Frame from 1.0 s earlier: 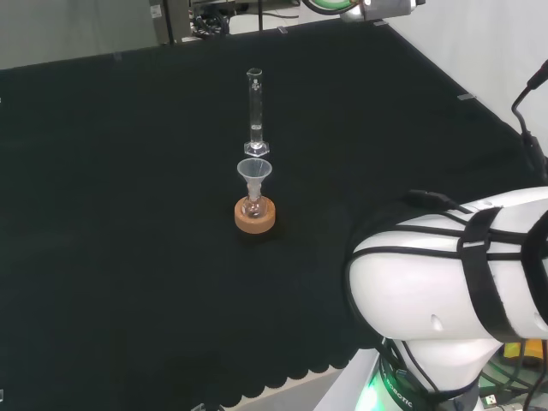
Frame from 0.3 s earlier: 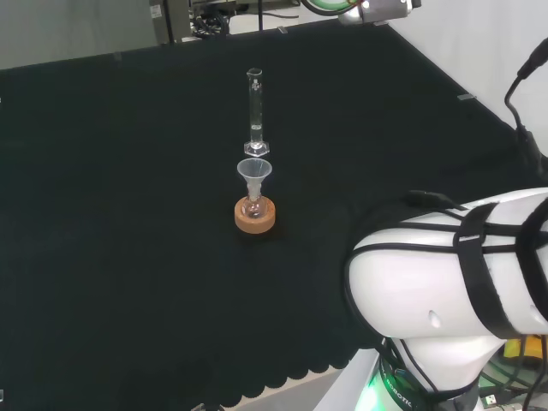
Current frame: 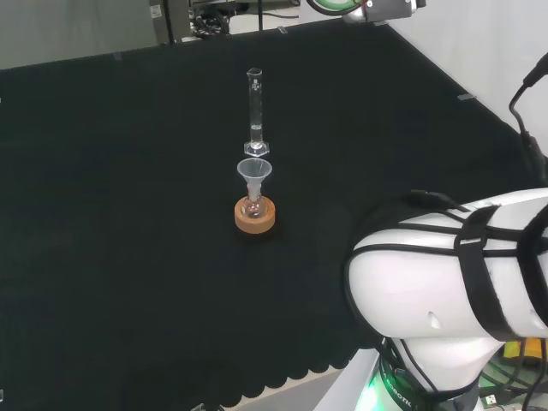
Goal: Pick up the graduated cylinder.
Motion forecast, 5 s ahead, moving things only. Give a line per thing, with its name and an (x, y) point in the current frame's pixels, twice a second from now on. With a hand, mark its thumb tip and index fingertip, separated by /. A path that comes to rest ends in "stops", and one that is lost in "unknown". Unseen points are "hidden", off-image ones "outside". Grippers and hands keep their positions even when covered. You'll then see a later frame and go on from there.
robot hand: outside outside (278, 21)/(287, 1) (277, 63)/(282, 33) (268, 58)/(276, 28) (267, 75)/(275, 46) (276, 86)/(281, 56) (271, 97)/(275, 65) (262, 108)/(262, 77) (257, 111)/(256, 80) (253, 112)/(251, 81)

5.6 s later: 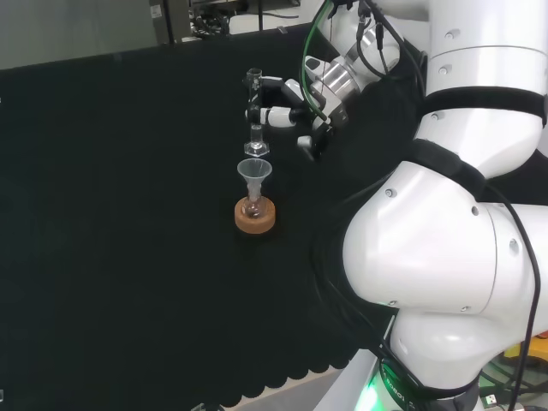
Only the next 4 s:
glass graduated cylinder: (256, 114) (256, 114) (256, 114) (256, 114) (256, 114) (258, 112) (260, 110) (267, 103) (278, 96)
robot hand: (247, 114)/(245, 82) (246, 113)/(243, 82) (244, 114)/(240, 84) (244, 112)/(240, 85) (245, 110)/(240, 85) (247, 108)/(242, 88) (250, 105)/(246, 91) (255, 99)/(252, 86) (265, 92)/(262, 79)

